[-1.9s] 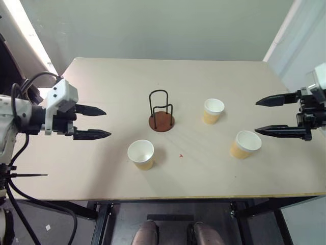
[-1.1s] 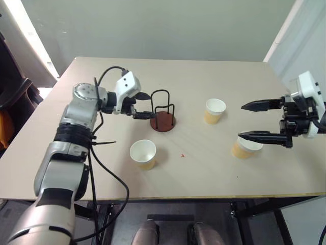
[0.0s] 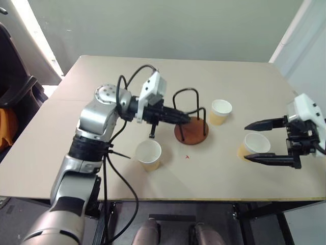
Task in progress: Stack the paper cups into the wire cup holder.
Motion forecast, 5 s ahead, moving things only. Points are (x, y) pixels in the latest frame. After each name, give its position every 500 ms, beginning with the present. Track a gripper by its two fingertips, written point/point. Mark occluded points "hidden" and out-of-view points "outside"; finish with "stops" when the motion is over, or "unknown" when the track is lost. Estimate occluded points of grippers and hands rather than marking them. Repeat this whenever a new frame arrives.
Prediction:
wire cup holder with wooden base: (191, 118) (190, 135) (189, 149) (186, 149) (187, 149) (186, 149) (184, 149) stops
yellow paper cup: (254, 146) (252, 146) (250, 145) (248, 144) (248, 145) (247, 144) (238, 94) (202, 117) (194, 134) (184, 145) (183, 145)
yellow paper cup: (221, 112) (219, 112) (217, 112) (214, 111) (216, 111) (214, 111) (211, 110) stops
yellow paper cup: (149, 155) (148, 155) (148, 155) (145, 156) (146, 156) (144, 156) (141, 157) stops
left gripper: (191, 118)/(190, 120) (192, 136)/(191, 138) (194, 147)/(191, 157) (179, 136)/(177, 157) (165, 103)/(166, 133) (169, 102)/(170, 132) (155, 103)/(158, 131) (154, 107)/(157, 134) (151, 107)/(154, 135) (148, 93)/(155, 119) (148, 93)/(155, 118)
right gripper: (244, 128)/(243, 157) (240, 132)/(240, 160) (238, 135)/(237, 163) (249, 132)/(247, 157) (246, 138)/(244, 160) (246, 144)/(242, 154) (247, 96)/(237, 105) (212, 118)/(205, 128) (198, 135)/(199, 144) (207, 91)/(205, 114) (212, 98)/(208, 117)

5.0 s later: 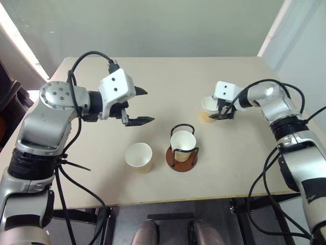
yellow paper cup: (210, 109) (211, 108) (203, 74) (191, 121) (190, 124) (183, 139) (182, 143) (182, 143) (184, 143) (186, 143) (188, 144)
yellow paper cup: (139, 157) (139, 157) (138, 158) (138, 156) (138, 156) (138, 156) (139, 156) (139, 155) (145, 148) (166, 138) (187, 128)
left gripper: (148, 93)/(155, 118) (143, 97)/(151, 122) (142, 95)/(149, 120) (143, 111)/(146, 139) (141, 120)/(143, 147) (141, 119)/(143, 146) (142, 120)/(141, 143) (146, 131)/(144, 143) (151, 134)/(150, 137) (174, 122)/(172, 125) (196, 110)/(195, 114)
right gripper: (212, 98)/(208, 117) (211, 109)/(208, 116) (214, 76)/(203, 88) (199, 124)/(195, 134) (197, 127)/(192, 136) (185, 121)/(194, 145) (174, 109)/(177, 137) (179, 107)/(177, 135) (196, 108)/(194, 137) (217, 110)/(214, 139) (237, 112)/(234, 141)

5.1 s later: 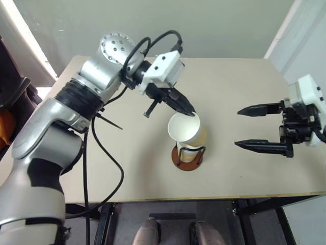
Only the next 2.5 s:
wire cup holder with wooden base: (187, 149) (187, 149) (187, 149) (183, 148) (184, 148) (180, 148)
yellow paper cup: (188, 146) (188, 146) (188, 146) (184, 146) (186, 146) (181, 145)
yellow paper cup: (189, 144) (189, 144) (189, 144) (185, 144) (187, 143) (182, 143)
yellow paper cup: (187, 130) (188, 134) (192, 142) (186, 141) (188, 140) (182, 140)
left gripper: (196, 112)/(195, 116) (199, 117)/(196, 122) (203, 119)/(195, 130) (173, 98)/(167, 120) (103, 136)/(106, 153) (104, 131)/(110, 148)
right gripper: (237, 113)/(234, 143) (239, 113)/(235, 143) (240, 113)/(235, 144) (231, 121)/(229, 150) (248, 116)/(244, 141) (241, 113)/(238, 136)

